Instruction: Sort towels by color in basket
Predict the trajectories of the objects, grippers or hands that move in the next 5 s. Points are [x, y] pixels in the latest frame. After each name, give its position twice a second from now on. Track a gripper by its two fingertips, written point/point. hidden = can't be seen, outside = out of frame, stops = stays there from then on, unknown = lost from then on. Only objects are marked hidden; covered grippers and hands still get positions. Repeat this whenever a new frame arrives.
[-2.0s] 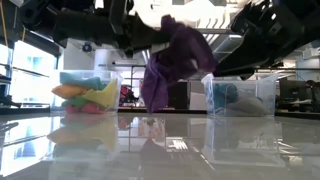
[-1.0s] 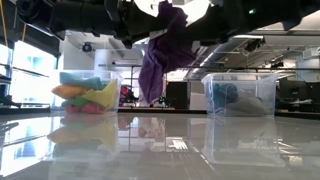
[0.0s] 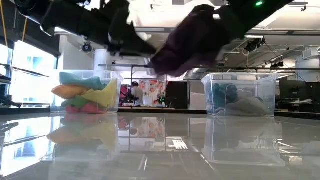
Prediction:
purple towel: [191, 44] [220, 53] [243, 62] [244, 74] [245, 85] [245, 90] stops
robot's left gripper: [152, 53]/[156, 50] [147, 62]/[151, 60] [147, 61]/[152, 59] [147, 61]/[151, 60] [147, 63]/[151, 61] [148, 66]/[152, 65] [148, 66]/[152, 65] [149, 63]/[153, 62] stops
robot's right gripper: [199, 49]/[199, 49] [244, 29]/[244, 29] [247, 66]/[248, 66] [246, 66]/[250, 65] [243, 72]/[246, 71] [242, 94]/[242, 94] [240, 67]/[244, 67] [259, 21]/[258, 29] outside outside outside

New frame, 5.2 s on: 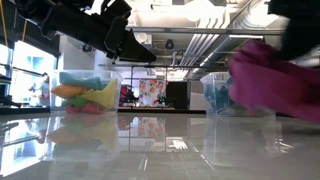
purple towel: [245, 90] [245, 90] [245, 92] [245, 94] [245, 95] stops
magenta towel: [276, 84] [239, 35] [239, 78] [242, 85] [243, 87] [245, 91] stops
robot's left gripper: [151, 60]/[155, 59] [153, 56]/[157, 54] [153, 56]/[157, 54] [153, 57]/[157, 55] [154, 57]/[157, 55] [154, 57]/[157, 55] [156, 15]/[157, 5] [141, 8]/outside [137, 10]/[140, 1] outside [117, 1]/outside
robot's right gripper: [265, 71]/[265, 71] [234, 19]/[234, 19] [230, 67]/[231, 67] [235, 63]/[239, 63] [227, 82]/[227, 82] [230, 88]/[231, 87] [221, 53]/[222, 55] [248, 41]/[244, 45] [287, 32]/[277, 36] [274, 45]/[267, 48] [259, 55]/[254, 59]

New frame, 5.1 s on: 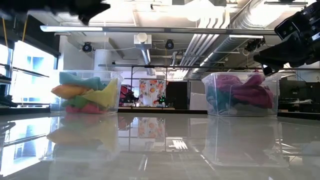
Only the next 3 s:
robot's left gripper: [112, 5]/outside [91, 27]/[87, 20] [88, 37]/[83, 31] [87, 48]/[83, 41] [84, 46]/[77, 39] [75, 38]/[64, 30] [74, 37]/[62, 30]

